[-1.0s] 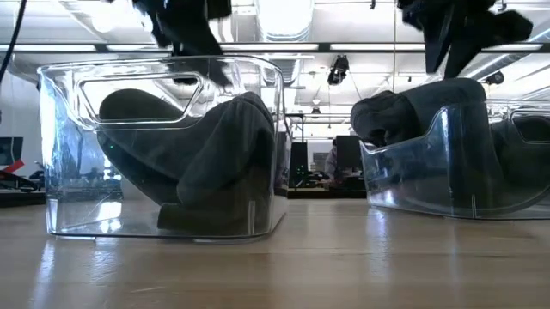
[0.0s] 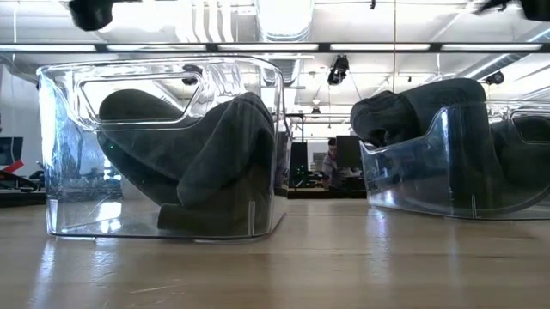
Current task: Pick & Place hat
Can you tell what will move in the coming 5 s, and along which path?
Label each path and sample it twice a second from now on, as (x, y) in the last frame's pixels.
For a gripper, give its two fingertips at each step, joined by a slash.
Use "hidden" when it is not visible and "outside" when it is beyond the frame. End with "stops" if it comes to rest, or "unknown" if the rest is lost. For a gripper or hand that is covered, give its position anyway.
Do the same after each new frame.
robot's left gripper: (146, 3)/outside outside (135, 44)/(124, 21) (139, 102)/(133, 82) (135, 87)/(124, 65) (135, 80)/(123, 57) (135, 82)/(124, 60) (135, 83)/(124, 60) (135, 84)/(124, 61) (129, 72)/(111, 56) (141, 81)/(130, 70)
robot's right gripper: (470, 1)/(475, 13) outside (427, 41)/(424, 51) (424, 75)/(422, 84) (424, 77)/(422, 85) (427, 65)/(424, 74) (427, 65)/(425, 74) (452, 40)/(443, 44) (450, 49)/(442, 55) stops

